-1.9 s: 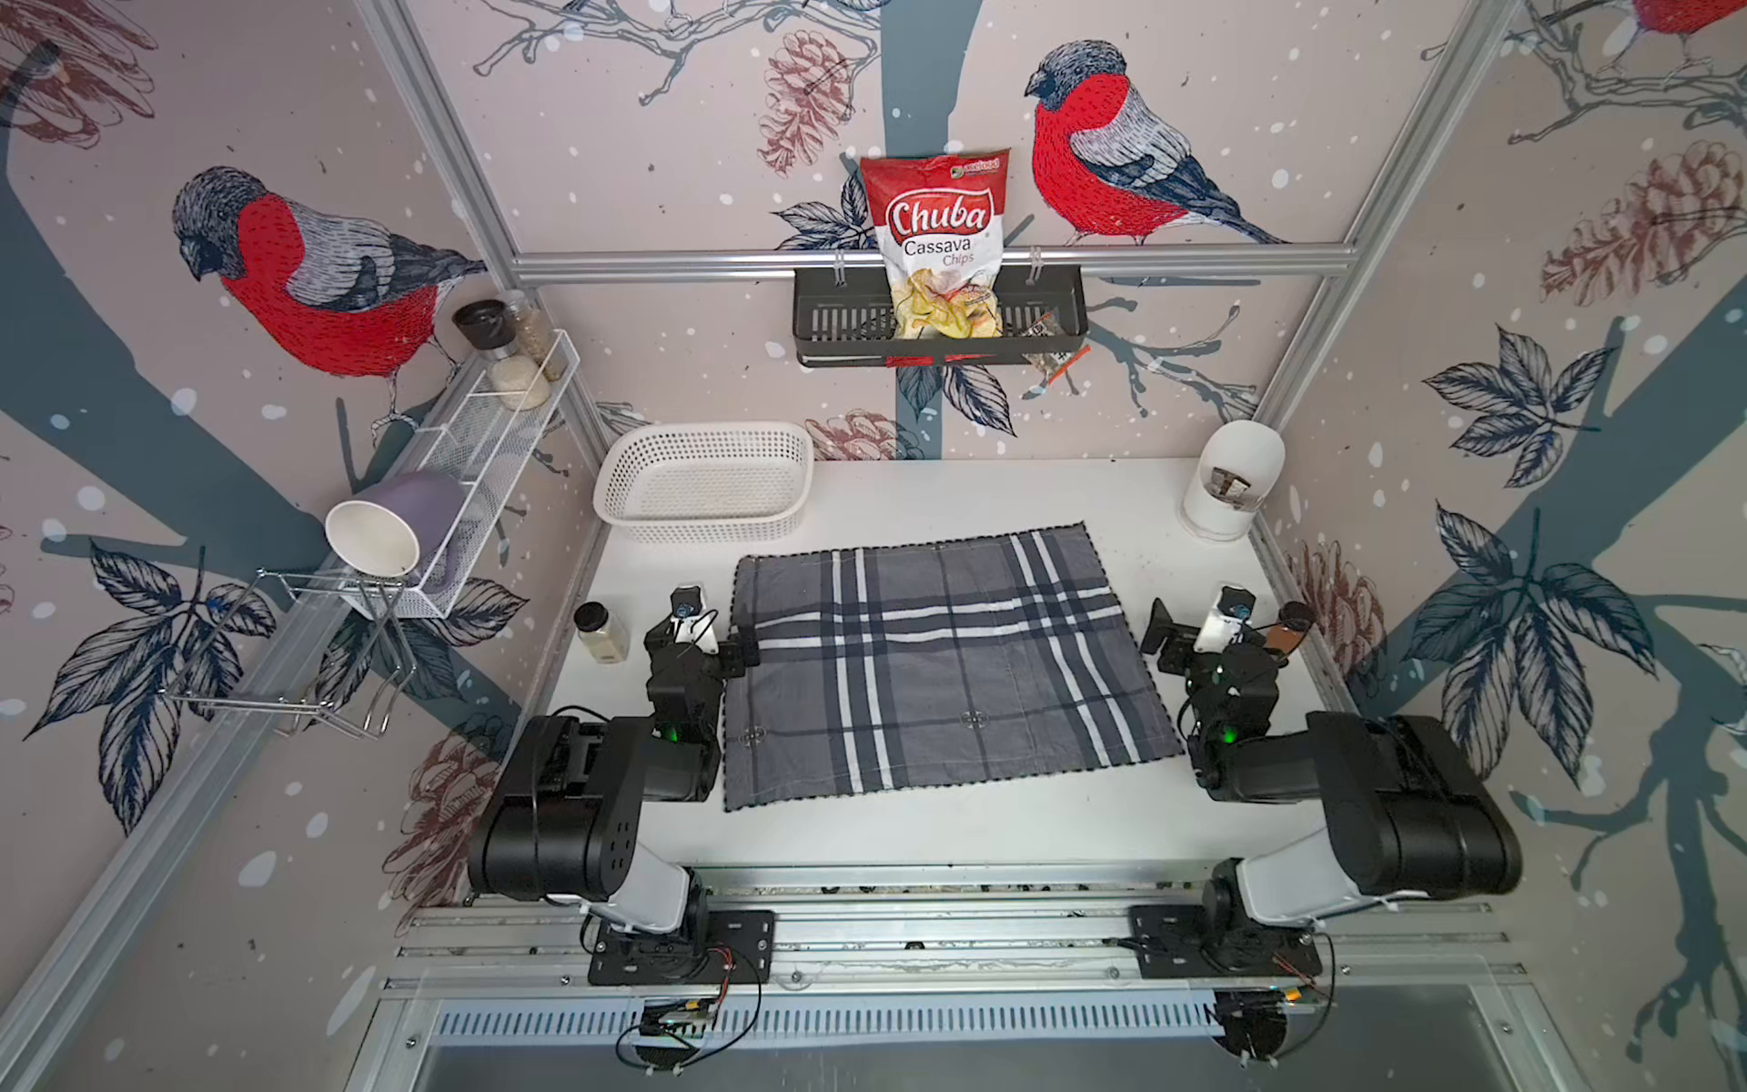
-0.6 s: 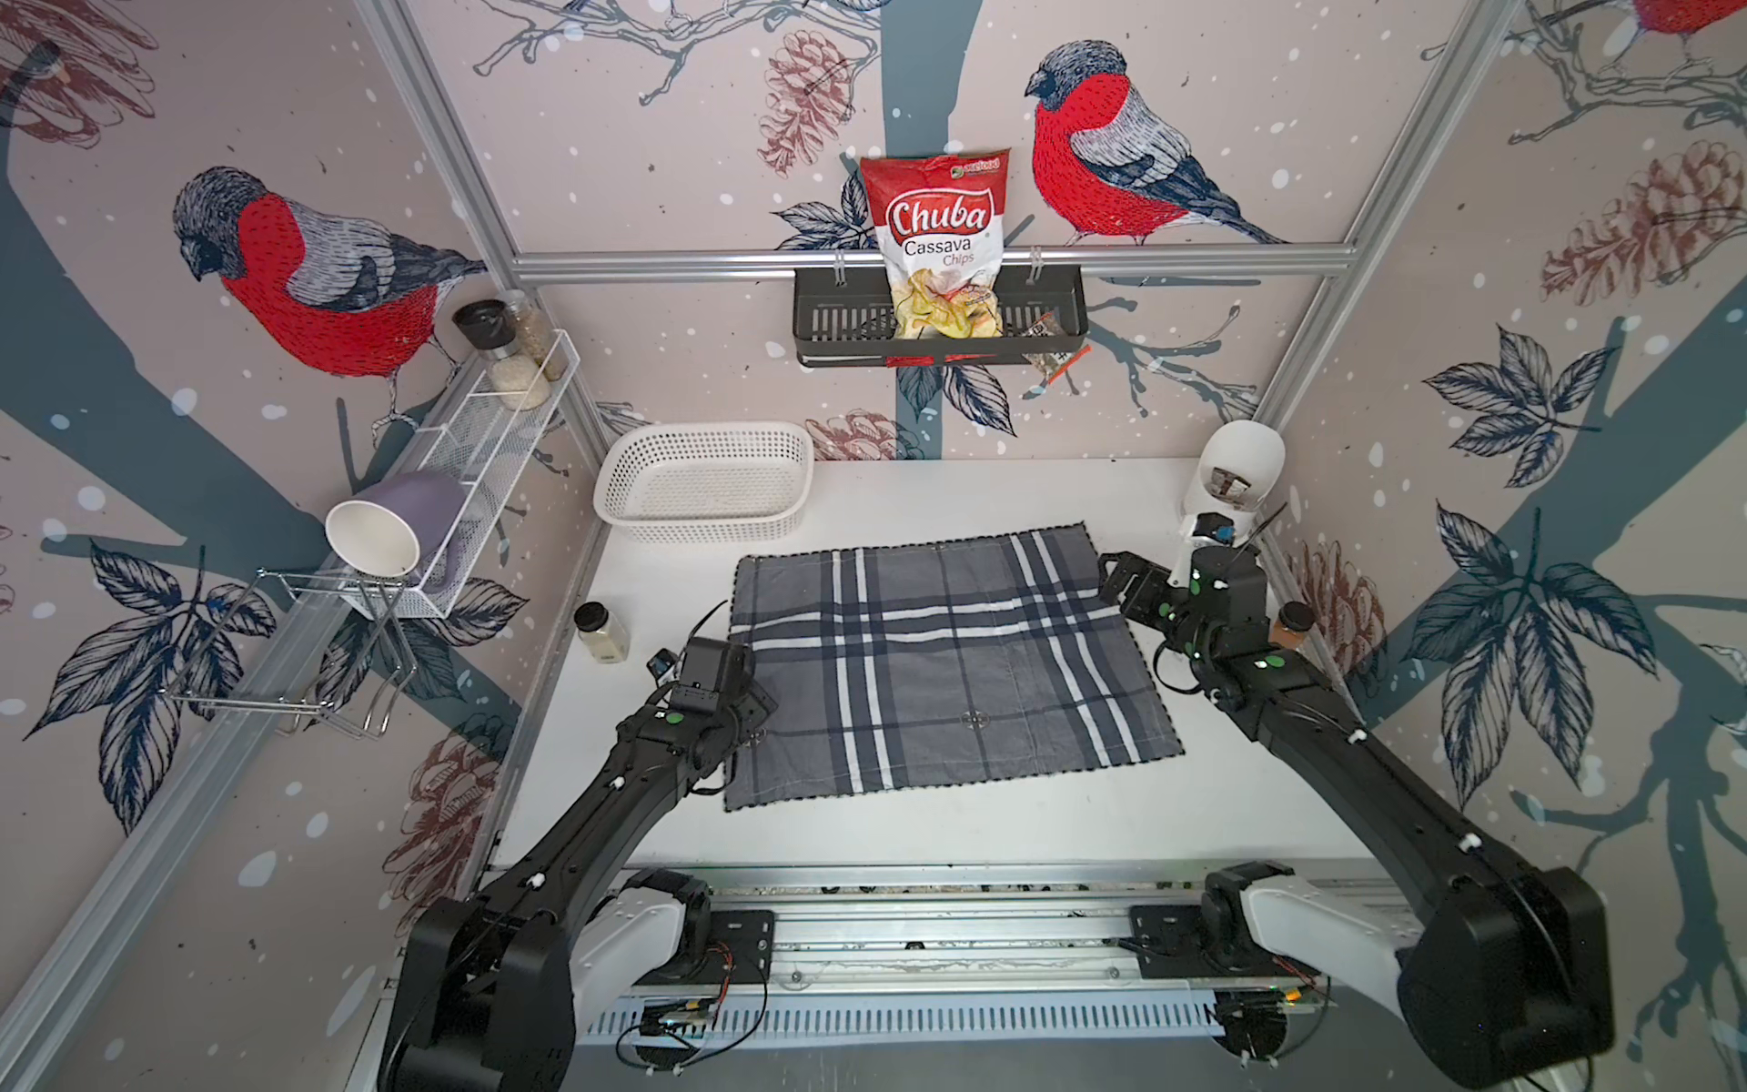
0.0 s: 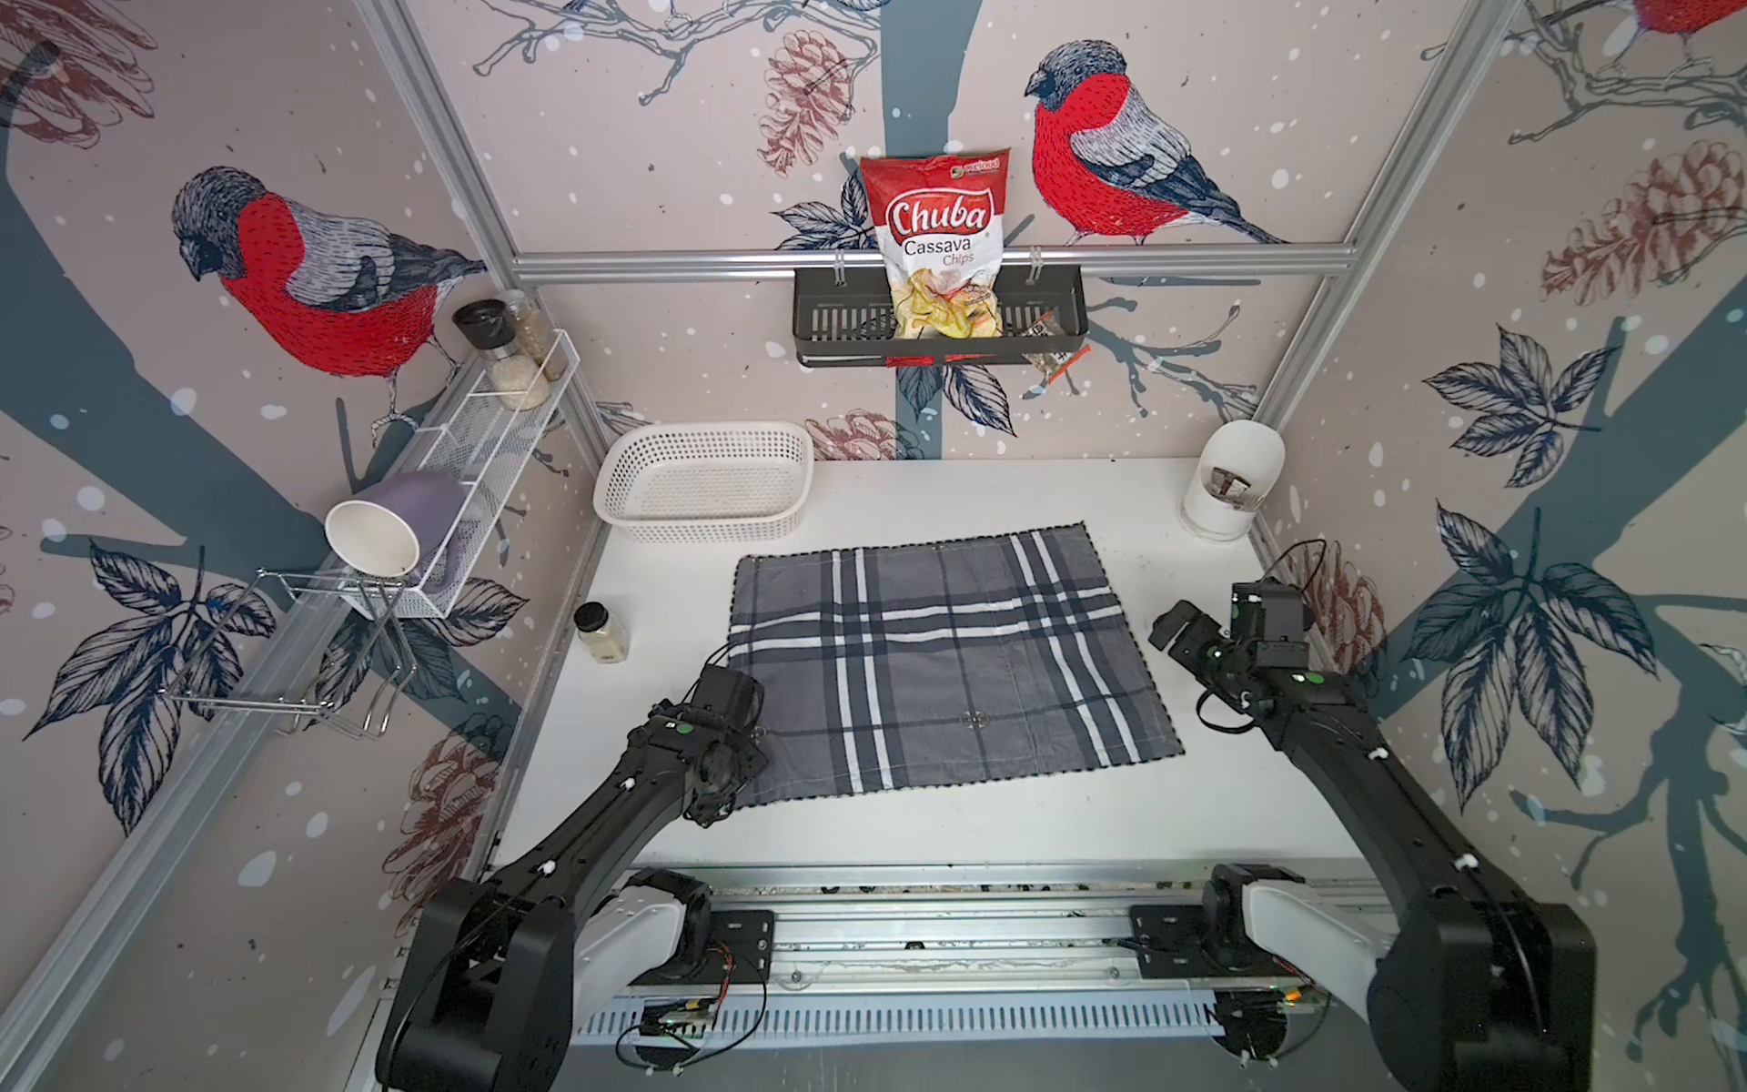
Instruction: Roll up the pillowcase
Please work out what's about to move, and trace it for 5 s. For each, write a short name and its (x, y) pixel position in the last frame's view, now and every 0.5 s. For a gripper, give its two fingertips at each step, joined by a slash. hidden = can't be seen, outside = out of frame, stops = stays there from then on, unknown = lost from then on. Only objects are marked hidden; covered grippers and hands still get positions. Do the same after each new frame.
grey plaid pillowcase: (936, 666) (936, 666) (934, 669) (934, 664) (934, 663) (934, 663) (933, 663) (931, 661) (928, 641) stops
robot's left gripper: (718, 803)/(751, 770) (724, 830)/(767, 787) (745, 813)/(747, 811) (743, 772)/(745, 770) (736, 765)/(737, 764) (740, 755)/(742, 753) (739, 756)/(740, 754) (735, 754)/(736, 752) (719, 717)/(720, 715) (693, 686)/(695, 684) (716, 652)/(717, 650)
robot's right gripper: (1160, 622)/(1215, 665) (1178, 639)/(1231, 688) (1168, 691)/(1221, 744) (1140, 733)/(1195, 785) (1132, 714)/(1172, 753) (1122, 716)/(1169, 762) (1145, 758)/(1176, 786) (1144, 758)/(1144, 758) (1156, 720)/(1158, 721) (1174, 671)/(1176, 672) (1140, 607)/(1142, 608)

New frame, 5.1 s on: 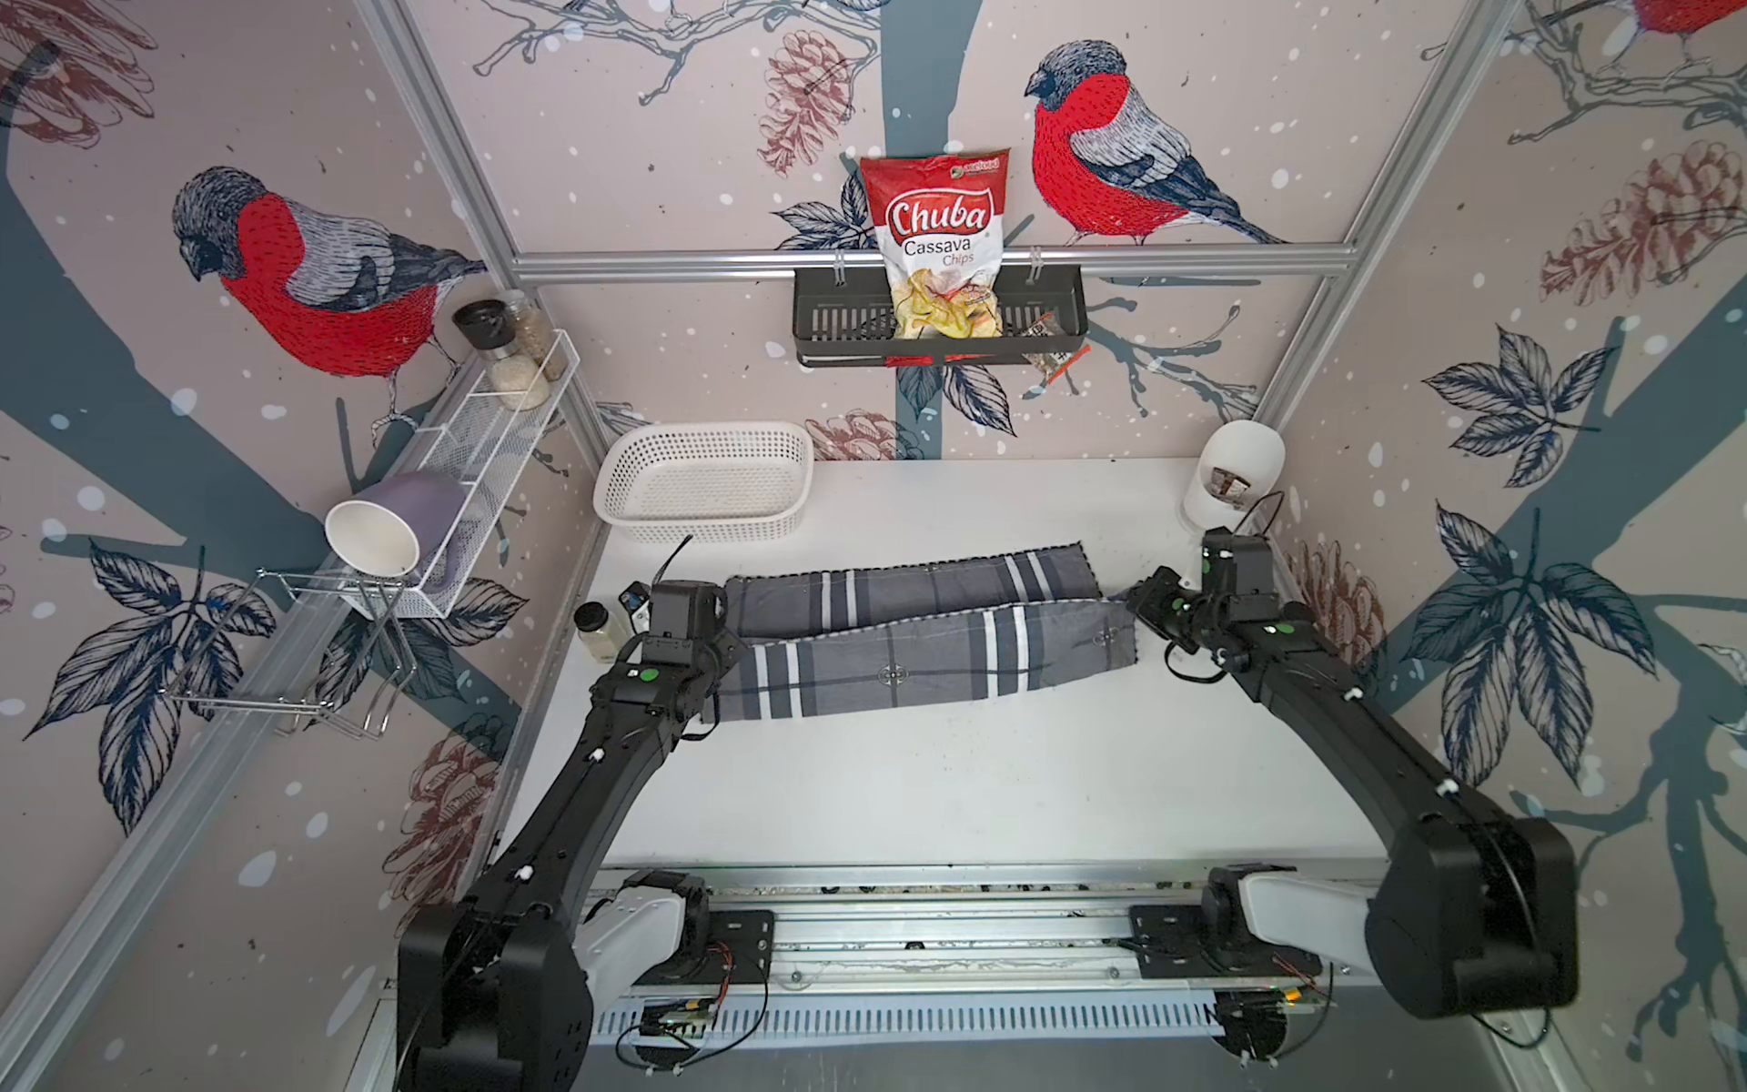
robot's left gripper: (712, 646)/(714, 644) (717, 606)/(718, 605) (719, 585)/(720, 584) (683, 561)/(733, 533) (747, 649)/(749, 649) (756, 650)/(757, 650) (815, 705)/(816, 705) (790, 695)/(791, 694) (800, 689)/(801, 688) (837, 723)/(838, 722) (881, 726)/(883, 725)
robot's right gripper: (1133, 593)/(1135, 594) (1113, 551)/(1114, 552) (1092, 542)/(1093, 543) (1068, 491)/(1102, 518) (1027, 610)/(1029, 611) (1021, 620)/(1022, 620) (1029, 566)/(1043, 570) (1027, 582)/(1030, 582) (992, 617)/(994, 618) (945, 577)/(947, 578) (909, 531)/(925, 532)

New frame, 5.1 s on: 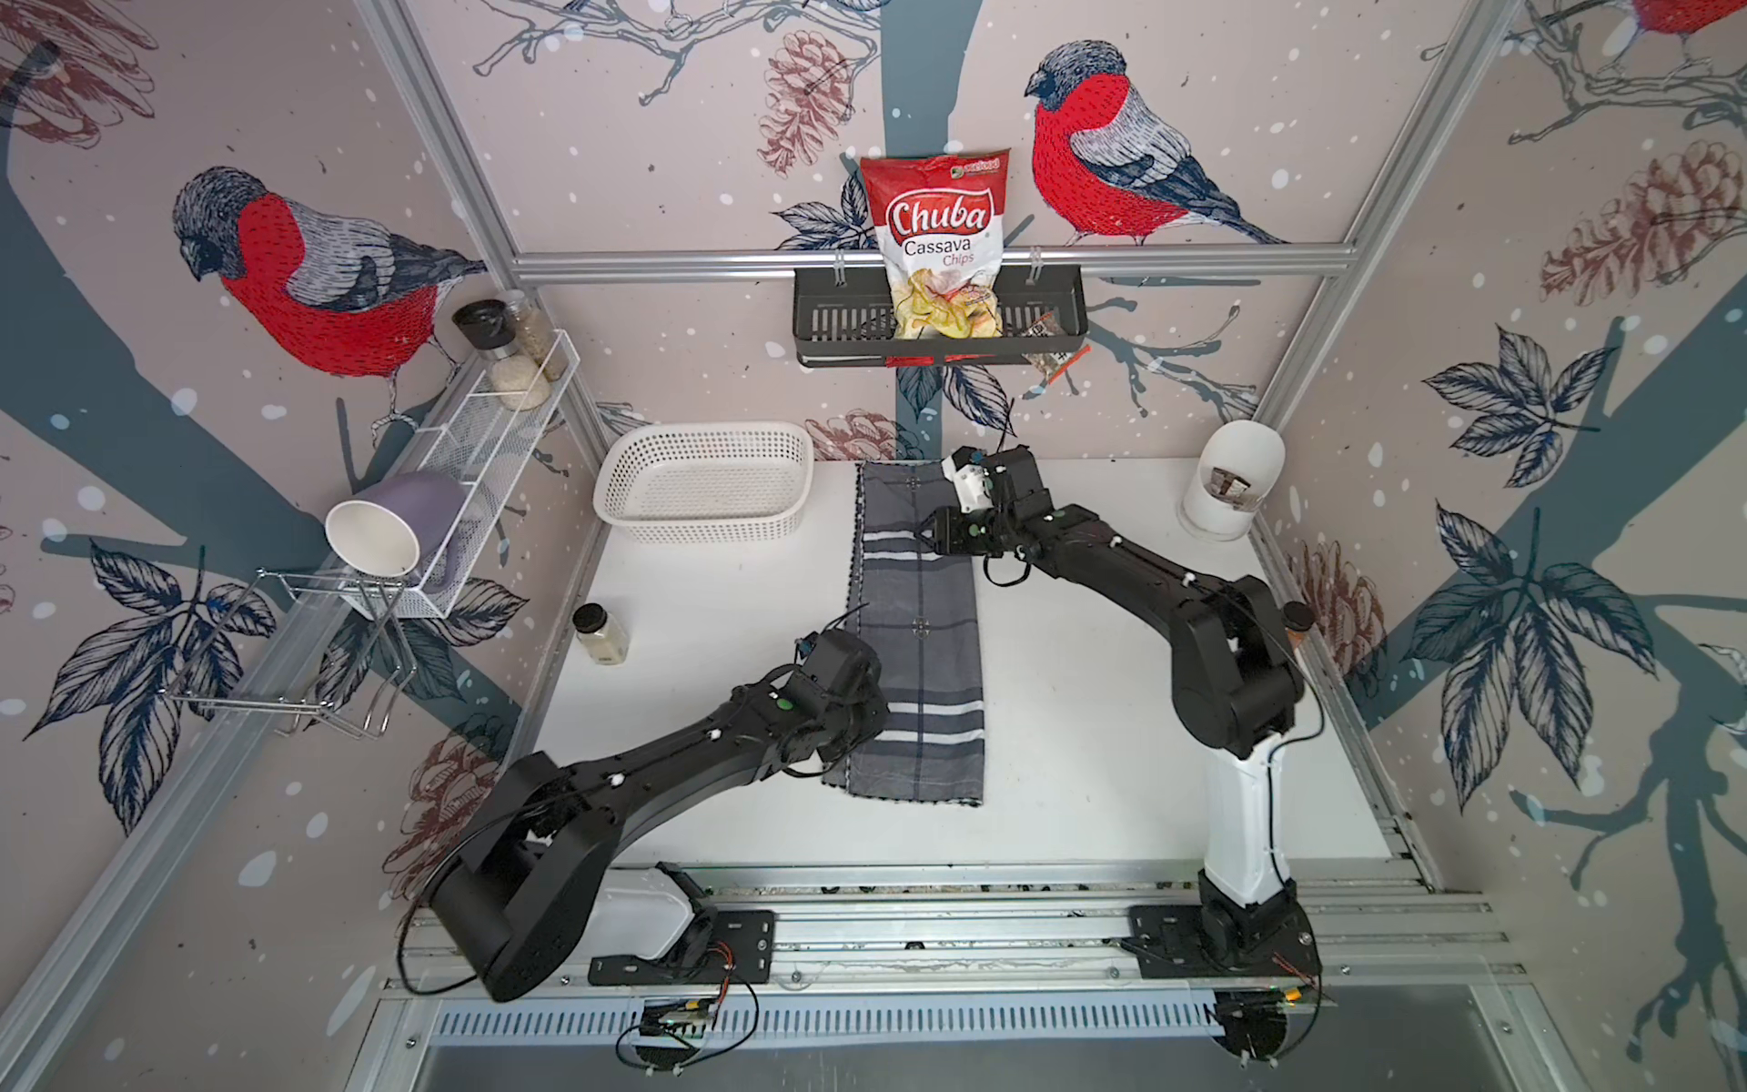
robot's left gripper: (880, 716)/(881, 716) (840, 735)/(849, 729) (849, 755)/(851, 753) (851, 750)/(858, 746) (798, 754)/(824, 730) (798, 762)/(825, 737) (795, 754)/(821, 730) (784, 725)/(807, 708) (841, 758)/(842, 758) stops
robot's right gripper: (914, 532)/(932, 533) (921, 684)/(948, 672) (935, 734)/(959, 725) (918, 739)/(969, 710) (916, 824)/(947, 753) (911, 814)/(934, 757) (911, 798)/(911, 795) (895, 786)/(896, 784) (915, 776)/(916, 774) (901, 765)/(902, 764) (881, 779)/(882, 777)

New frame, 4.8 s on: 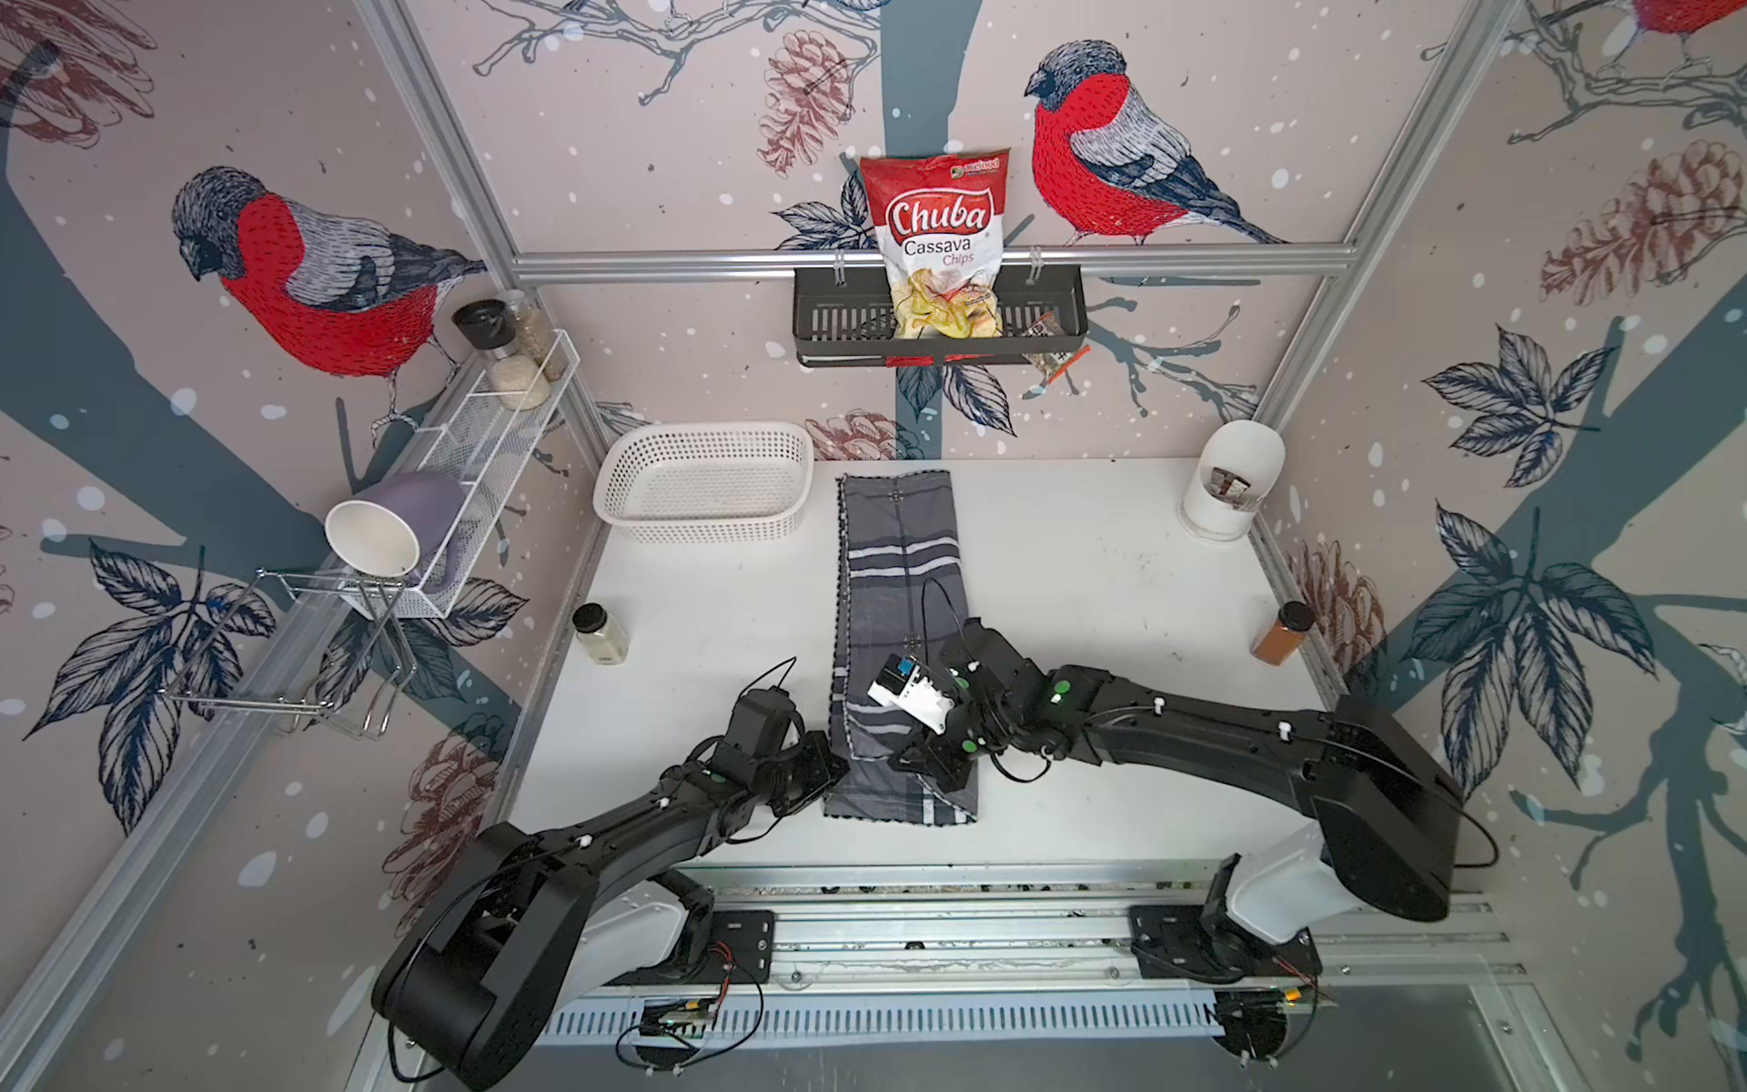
robot's left gripper: (844, 769)/(846, 768) (840, 769)/(841, 768) (833, 770)/(834, 770) (814, 746)/(816, 745) (845, 656)/(847, 654) (855, 632)/(868, 626) (839, 639)/(860, 631) (853, 635)/(854, 634) (851, 627)/(854, 625) (847, 626)/(849, 625) (825, 634)/(847, 625)
robot's right gripper: (891, 765)/(892, 763) (877, 802)/(877, 800) (865, 822)/(871, 805) (881, 781)/(899, 743) (934, 680)/(949, 673) (935, 671)/(947, 668) (936, 678)/(948, 674) stops

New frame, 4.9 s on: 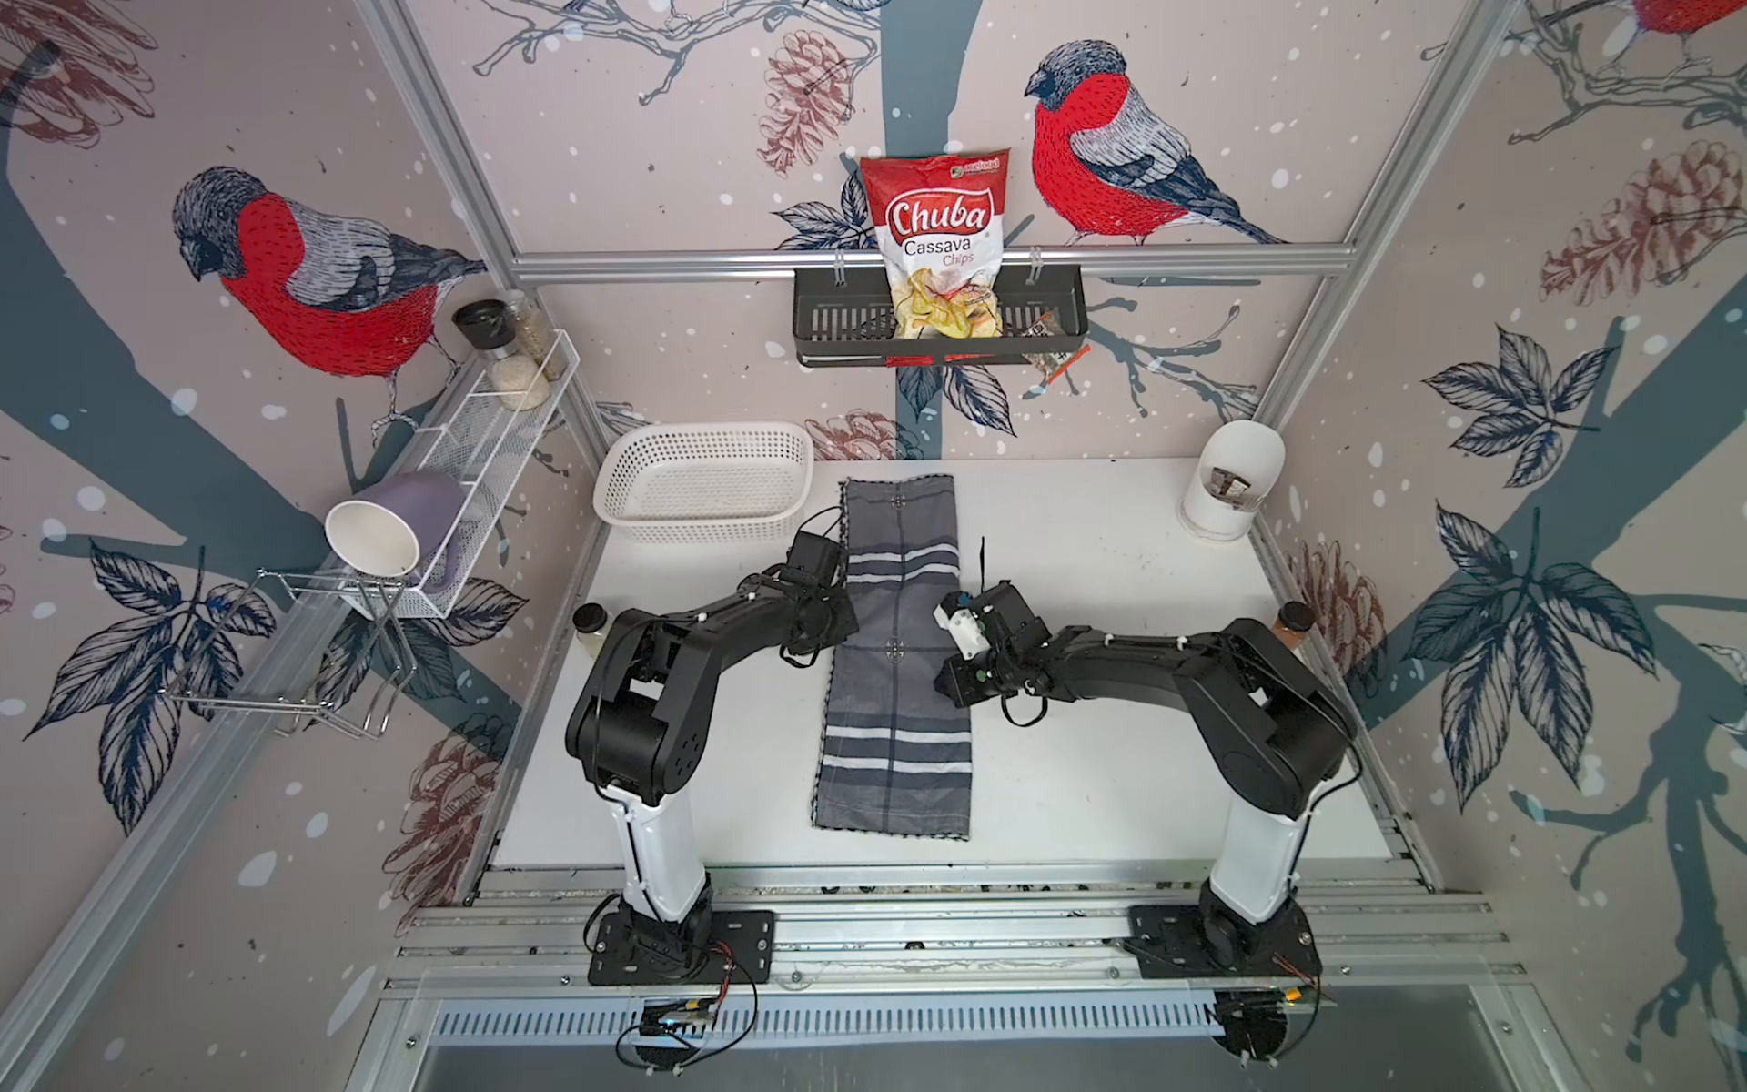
grey plaid pillowcase: (895, 661) (901, 658) (903, 658) (904, 658) (900, 653) (896, 635) stops
robot's left gripper: (835, 629)/(840, 627) (809, 621)/(841, 607) (773, 765)/(812, 736) (780, 783)/(817, 750) (780, 779)/(818, 745) (791, 715)/(825, 692) (807, 684)/(843, 670) (821, 718)/(829, 714) (821, 730)/(822, 729) (794, 721)/(800, 717) (805, 695)/(816, 691)
robot's right gripper: (936, 687)/(943, 685) (890, 730)/(932, 686) (890, 858)/(911, 779) (914, 817)/(925, 781) (915, 809)/(916, 807) (904, 742)/(905, 740) (900, 697)/(916, 671) (904, 778)/(930, 707) (884, 790)/(903, 731) (889, 760)/(889, 757) (909, 762)/(910, 761)

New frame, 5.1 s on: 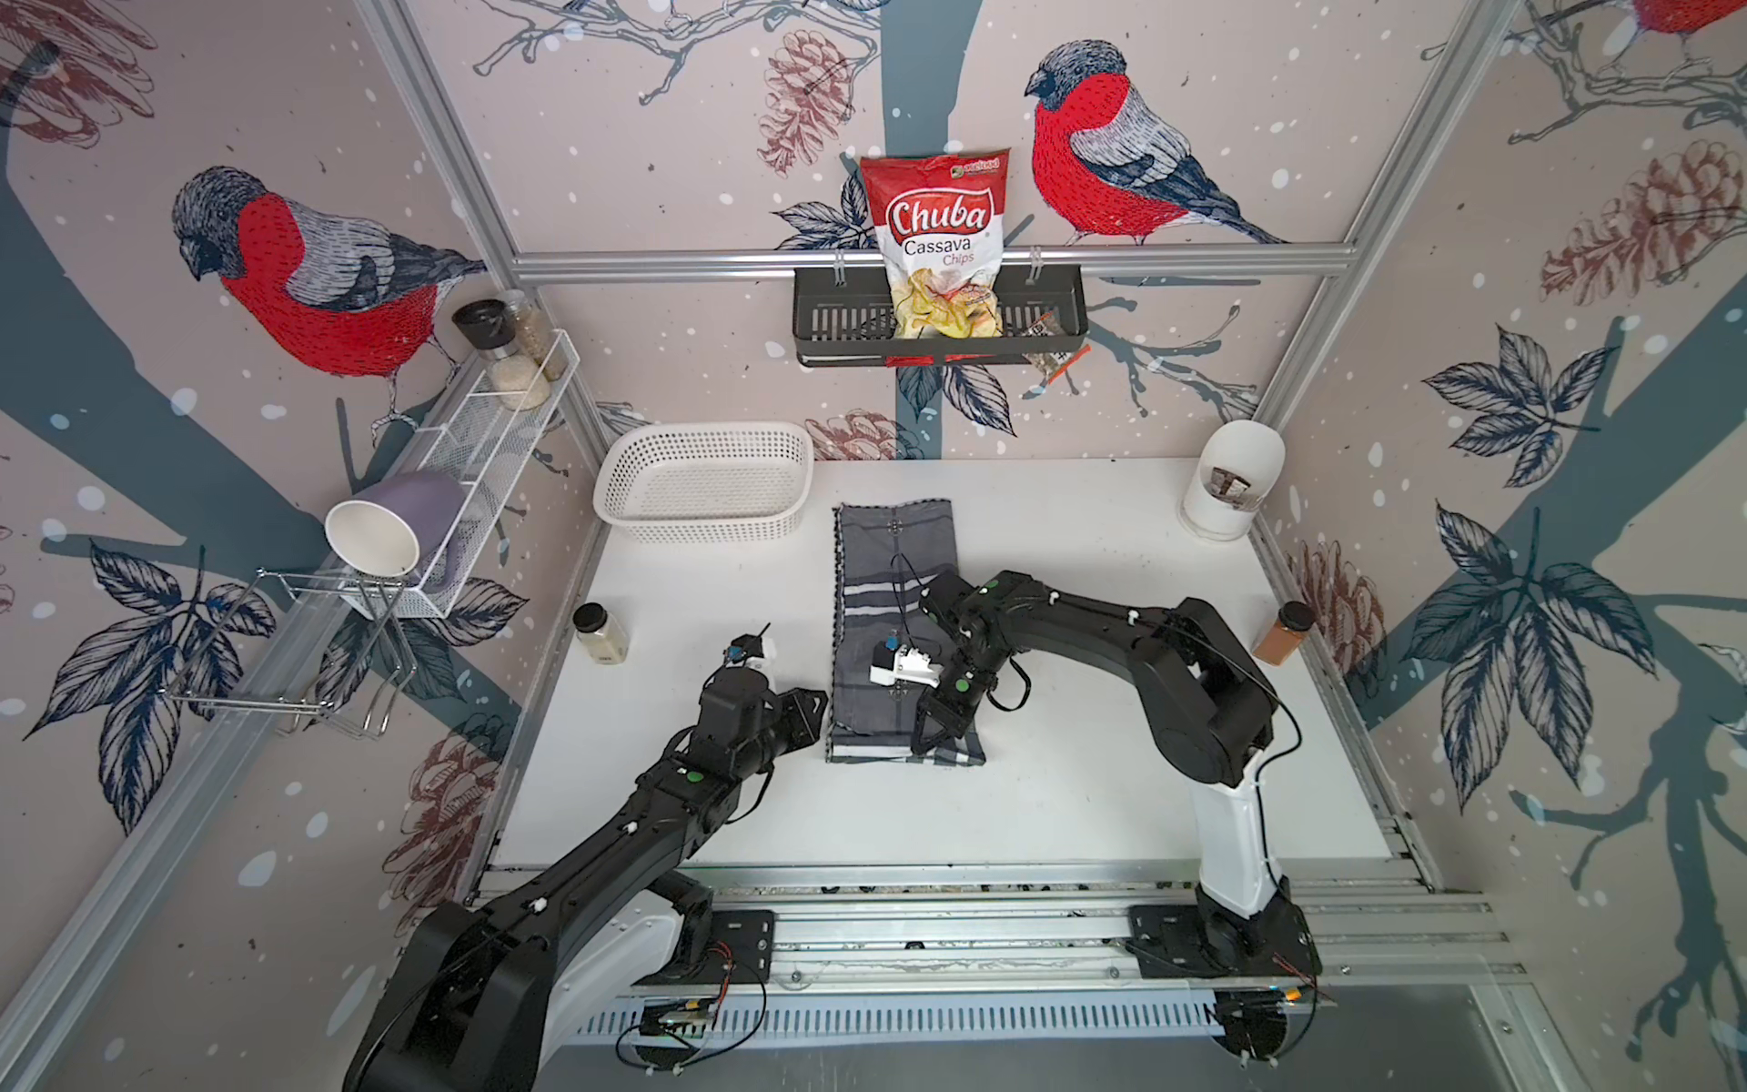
robot's right gripper: (915, 752)/(916, 751) (915, 722)/(915, 722) (905, 712)/(908, 708) (902, 717)/(921, 672) (889, 776)/(901, 723) (906, 748)/(919, 694) (909, 739)/(911, 733) (902, 743)/(902, 741) (908, 727)/(910, 724) (907, 711)/(909, 708) (902, 694)/(904, 691)

